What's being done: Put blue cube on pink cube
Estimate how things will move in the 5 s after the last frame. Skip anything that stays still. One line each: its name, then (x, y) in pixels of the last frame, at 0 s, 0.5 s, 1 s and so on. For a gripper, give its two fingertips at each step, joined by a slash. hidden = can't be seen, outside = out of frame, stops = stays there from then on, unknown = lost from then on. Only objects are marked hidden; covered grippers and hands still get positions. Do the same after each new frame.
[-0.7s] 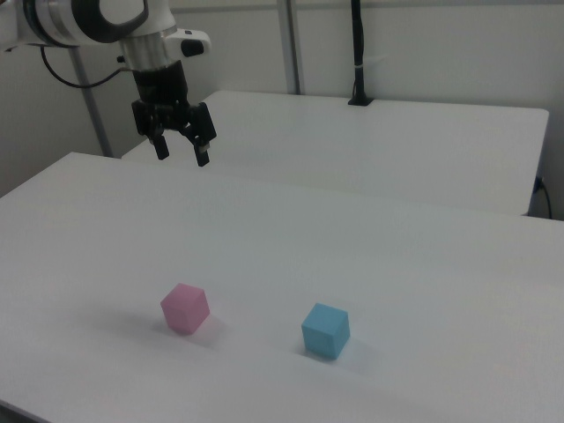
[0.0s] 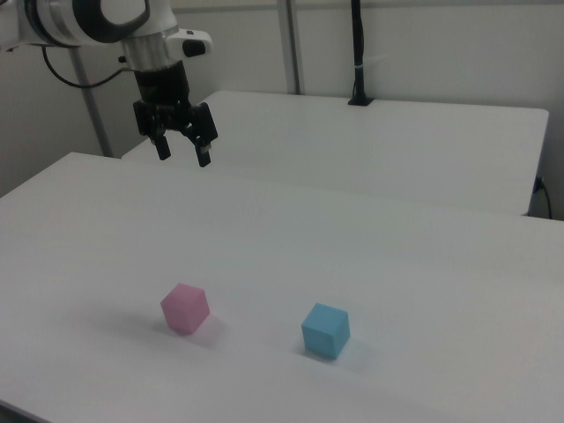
blue cube: (326, 331) (326, 331) (326, 331) (326, 331) (326, 331) (326, 331) (326, 331) (327, 332) (326, 325) (318, 281) (309, 236)
gripper: (205, 165)/(168, 159) (205, 165)/(169, 159) (239, 176)/(201, 168) (296, 209)/(250, 199) (347, 272)/(300, 261) (350, 330)/(306, 318) (349, 337)/(306, 324) (355, 336)/(311, 324) (348, 334)/(307, 324) (344, 331)/(315, 325) (336, 257)/(305, 251)

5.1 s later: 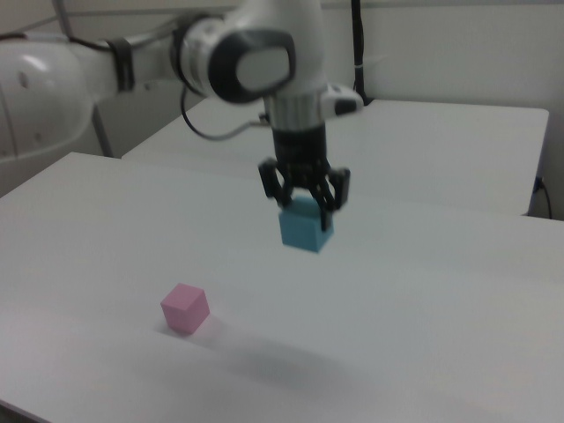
blue cube: (307, 224) (260, 194) (213, 164) (172, 160) (142, 181) (157, 231) (171, 277) (173, 282) stops
gripper: (325, 229)/(293, 223) (290, 192)/(260, 187) (226, 161)/(199, 157) (201, 159)/(174, 156) (154, 180)/(125, 176) (162, 220)/(135, 215) (186, 280)/(163, 275) (187, 284)/(164, 278) (200, 281)/(166, 273) (189, 225)/(154, 219) (162, 169)/(126, 163)

